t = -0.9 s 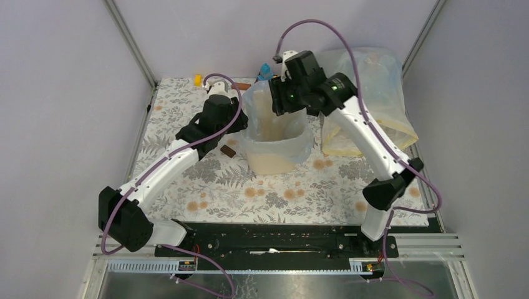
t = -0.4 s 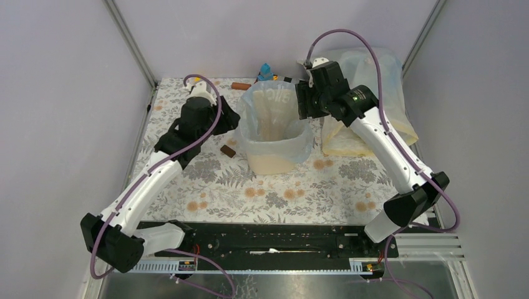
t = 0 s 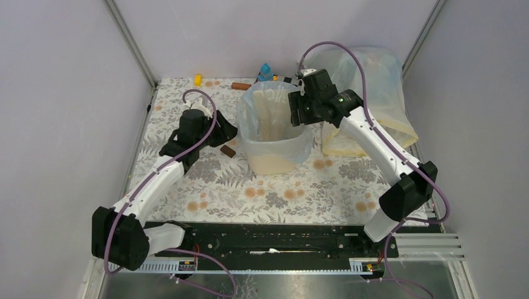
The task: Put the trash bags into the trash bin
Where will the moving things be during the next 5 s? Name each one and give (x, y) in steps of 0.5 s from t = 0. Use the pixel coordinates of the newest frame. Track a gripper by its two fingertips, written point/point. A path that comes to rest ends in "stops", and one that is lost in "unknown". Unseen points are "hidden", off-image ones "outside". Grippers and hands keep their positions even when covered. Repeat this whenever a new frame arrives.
robot's left gripper: (230, 134)/(239, 130) (236, 135)/(244, 131) (237, 144)/(245, 140) (233, 144)/(241, 139) (223, 134)/(232, 127) (231, 134)/(239, 127) (237, 143)/(240, 139) (232, 143)/(239, 137) (210, 143)/(221, 136) (201, 148)/(217, 140) (192, 146)/(211, 139)
robot's right gripper: (292, 121)/(307, 118) (281, 126)/(301, 124) (279, 123)/(299, 123) (288, 114)/(310, 114) (322, 120)/(340, 123) (306, 136)/(319, 140) (305, 147)/(311, 149) (307, 142)/(322, 145) (327, 139)/(349, 140) (335, 158)/(357, 159) (345, 155)/(368, 157)

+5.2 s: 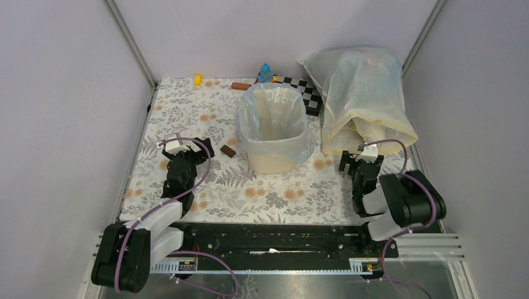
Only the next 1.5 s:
robot's right gripper: (346, 154)/(369, 157) (347, 144)/(369, 146) stops

